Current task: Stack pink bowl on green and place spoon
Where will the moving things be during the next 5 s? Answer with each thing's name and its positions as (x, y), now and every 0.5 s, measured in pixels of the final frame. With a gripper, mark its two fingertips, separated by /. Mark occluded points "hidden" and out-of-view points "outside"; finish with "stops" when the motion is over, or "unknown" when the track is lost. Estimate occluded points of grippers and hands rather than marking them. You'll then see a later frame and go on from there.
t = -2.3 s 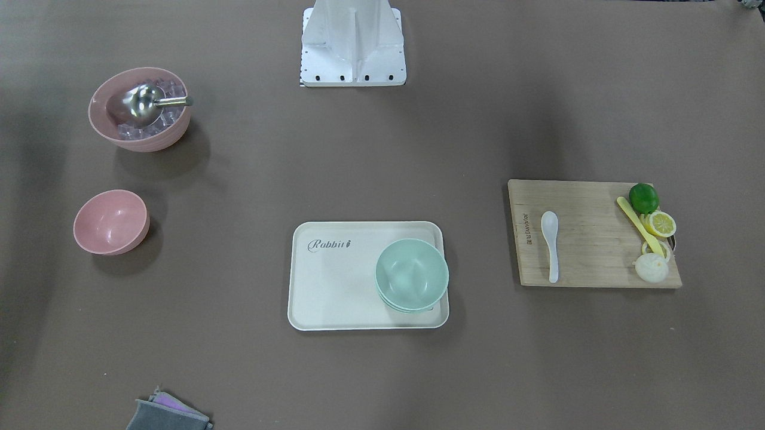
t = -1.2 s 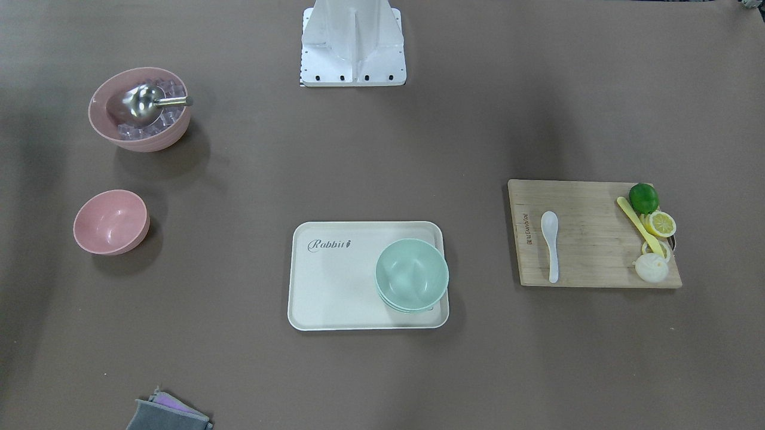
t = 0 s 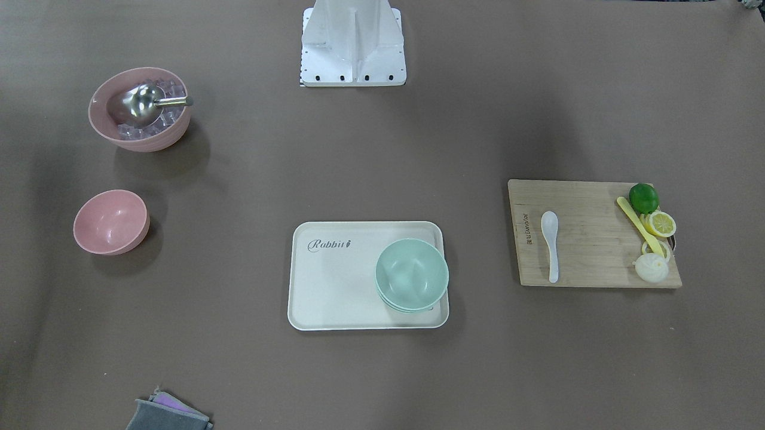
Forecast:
small pink bowl: (111, 222) (111, 222) (111, 222) (111, 222) (111, 222) (111, 222) (114, 222) (122, 223) (131, 224) (135, 233) (142, 238)
robot's left gripper: outside outside outside outside outside outside/(763, 180) outside/(761, 180) outside/(761, 185) (743, 231)/(697, 218) (629, 243)/(585, 234) (590, 251)/(551, 245)
robot's right gripper: outside outside (42, 271)/outside (93, 227)/(54, 231) (108, 213)/(69, 218) (104, 214)/(65, 217) (103, 219)/(78, 221) (95, 220)/(94, 220) (106, 225)/(104, 226) (106, 235)/(104, 236) (117, 243)/(115, 243)

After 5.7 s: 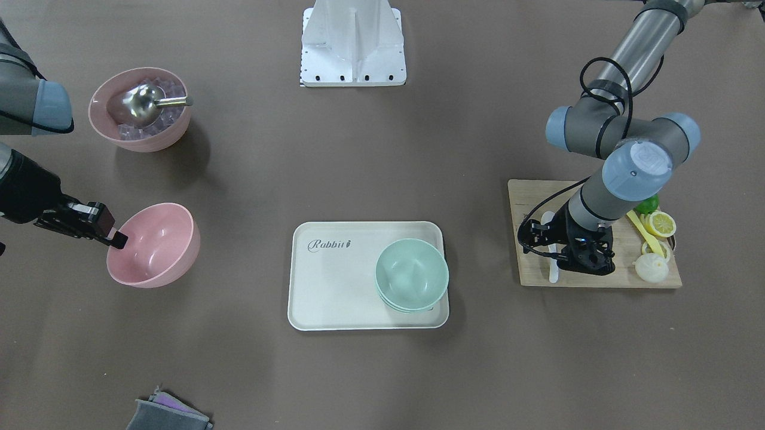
small pink bowl: (153, 245) (153, 245) (153, 246) (153, 246) (152, 247) (151, 248) (160, 248) (178, 246) (196, 244) (244, 247) (317, 252)
white spoon: (551, 244) (551, 244) (551, 244) (551, 244) (551, 244) (551, 244) (557, 241) (569, 237) (581, 233) (589, 231) (592, 232)
robot's left gripper: (560, 255)/(525, 249) (561, 256)/(529, 250) (560, 256)/(532, 252) (560, 257)/(536, 253) (562, 258)/(539, 254) (560, 258)/(540, 254) (557, 257)/(542, 255) (554, 254)/(546, 253) (578, 246)/(570, 245) (596, 246)/(589, 245) (600, 246)/(592, 245)
robot's right gripper: (125, 245)/(123, 245) (125, 245)/(124, 245) (124, 246)/(123, 246) (124, 246)/(123, 246) (124, 246)/(122, 246) (124, 247)/(122, 247) (123, 247)/(121, 247) (124, 246)/(122, 246) (146, 244)/(144, 244) (231, 247)/(229, 248) (321, 247)/(319, 247)

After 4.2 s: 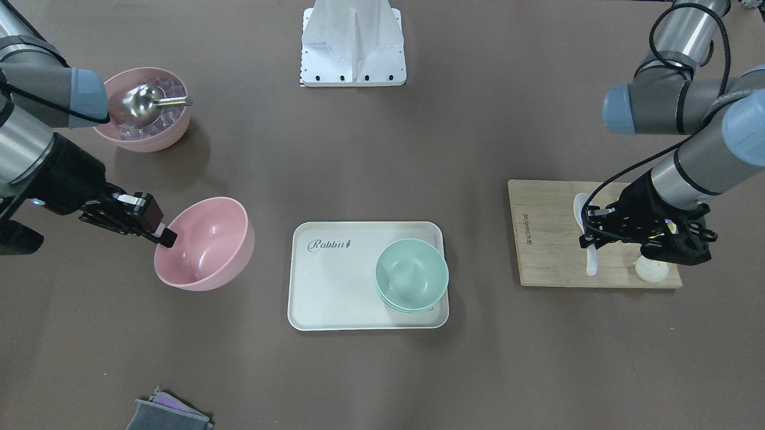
small pink bowl: (204, 244) (278, 249) (351, 255) (406, 258) (409, 256) (412, 255) (414, 259) (414, 267) stops
white spoon: (587, 231) (590, 231) (594, 232) (597, 233) (598, 233) (598, 234) (598, 234) (596, 235) (585, 238) (548, 244) (484, 250)
robot's left gripper: (589, 245)/(581, 244) (599, 246)/(591, 245) (600, 247)/(592, 245) (600, 247)/(592, 246) (601, 247)/(593, 246) (602, 247)/(594, 246) (602, 248)/(594, 247) (602, 248)/(594, 247) (592, 251)/(584, 250) (558, 260)/(549, 257) (486, 262)/(478, 258)
robot's right gripper: (174, 244)/(173, 244) (279, 249)/(277, 249) (353, 254)/(351, 254) (372, 263)/(370, 263) (376, 259)/(374, 260) (380, 258)/(378, 258) (382, 259)/(380, 259) (386, 259)/(375, 260) (398, 255)/(354, 260) (371, 266)/(325, 271) (297, 272)/(253, 278)

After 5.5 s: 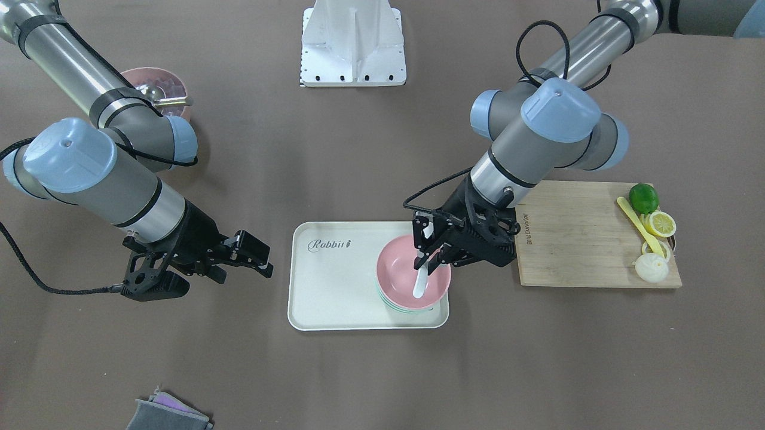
white spoon: (426, 256) (410, 270) (412, 281) (413, 285) stops
robot's left gripper: (425, 271)/(417, 267) (409, 284)/(400, 281) (410, 293)/(401, 289) (422, 296)/(392, 284) (471, 299)/(422, 280) (576, 272)/(529, 258) (741, 228)/(693, 224) outside outside outside outside
robot's right gripper: (270, 276)/(227, 281) (269, 277)/(226, 282) (270, 277)/(227, 282) (270, 277)/(226, 283) (229, 292)/(185, 295) (89, 285)/(38, 288) outside outside outside outside outside

